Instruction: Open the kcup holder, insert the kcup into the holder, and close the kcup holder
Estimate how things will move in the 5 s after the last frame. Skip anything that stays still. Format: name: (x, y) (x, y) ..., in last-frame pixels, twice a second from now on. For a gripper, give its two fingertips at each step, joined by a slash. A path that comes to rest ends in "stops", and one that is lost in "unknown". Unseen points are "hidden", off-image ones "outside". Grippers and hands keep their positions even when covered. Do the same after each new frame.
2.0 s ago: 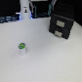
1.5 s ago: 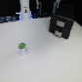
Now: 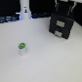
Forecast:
black k-cup holder drawer with grey handle: (62, 22) (62, 22) (62, 22) (62, 22) (62, 22) (62, 23) (62, 23) (62, 23) (61, 25) (61, 26) (60, 28)
robot gripper with teal finger pads: (57, 12)/(68, 15) (57, 16)/(68, 20) (57, 21)/(66, 25) (57, 22)/(65, 26) (57, 23)/(65, 26) (57, 24)/(65, 26) (57, 24)/(65, 26) (57, 24)/(64, 27) (56, 27)/(64, 30) (55, 30)/(63, 33) (53, 34)/(63, 38)

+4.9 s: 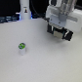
black k-cup holder drawer with grey handle: (60, 28) (60, 30) (59, 31) stops
robot gripper with teal finger pads: (54, 33)/(63, 37) (52, 38)/(62, 42) (51, 39)/(62, 44) (49, 38)/(62, 45) (45, 34)/(57, 44) (41, 31)/(49, 44) (35, 32)/(40, 45) (30, 33)/(31, 46) (25, 38)/(25, 51) (22, 44)/(20, 56) (22, 44)/(21, 54)

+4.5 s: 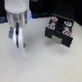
white k-cup with green lid: (22, 49) (23, 49) (23, 49) (25, 46) (29, 40) (34, 33) (42, 25) (50, 18) (56, 15) (58, 16) (59, 18)
robot gripper with teal finger pads: (22, 44)/(20, 56) (22, 44)/(21, 54) (23, 45)/(22, 52) (25, 41)/(25, 47) (29, 35)/(29, 41) (34, 27)/(35, 34) (41, 20)/(44, 25) (48, 12)/(53, 16) (53, 10)/(59, 12) (56, 12)/(62, 13) (56, 13)/(63, 15)

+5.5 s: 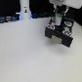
white k-cup with green lid: (59, 19) (60, 22) (61, 24) (60, 27) (60, 27) (60, 27) (60, 27) hidden hidden hidden hidden
black k-cup holder drawer with grey handle: (59, 31) (59, 31) (59, 31) (59, 31) (59, 31) (59, 31) (59, 31) (59, 31) (59, 31) (60, 30) (60, 28)
robot gripper with teal finger pads: (56, 15)/(63, 17) (57, 17)/(64, 20) (59, 20)/(65, 22) (57, 22)/(65, 25) (57, 21)/(68, 25) (55, 21)/(68, 24) (51, 25)/(65, 29) (50, 32)/(64, 35) (50, 39)/(64, 42) (52, 41)/(65, 42) (56, 38)/(67, 38)

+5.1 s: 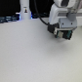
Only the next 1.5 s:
black k-cup holder drawer with grey handle: (60, 27) (61, 24) (62, 22) (62, 22)
robot gripper with teal finger pads: (57, 38)/(68, 38) (61, 33)/(71, 32) (63, 27)/(71, 26) (62, 24)/(71, 24)

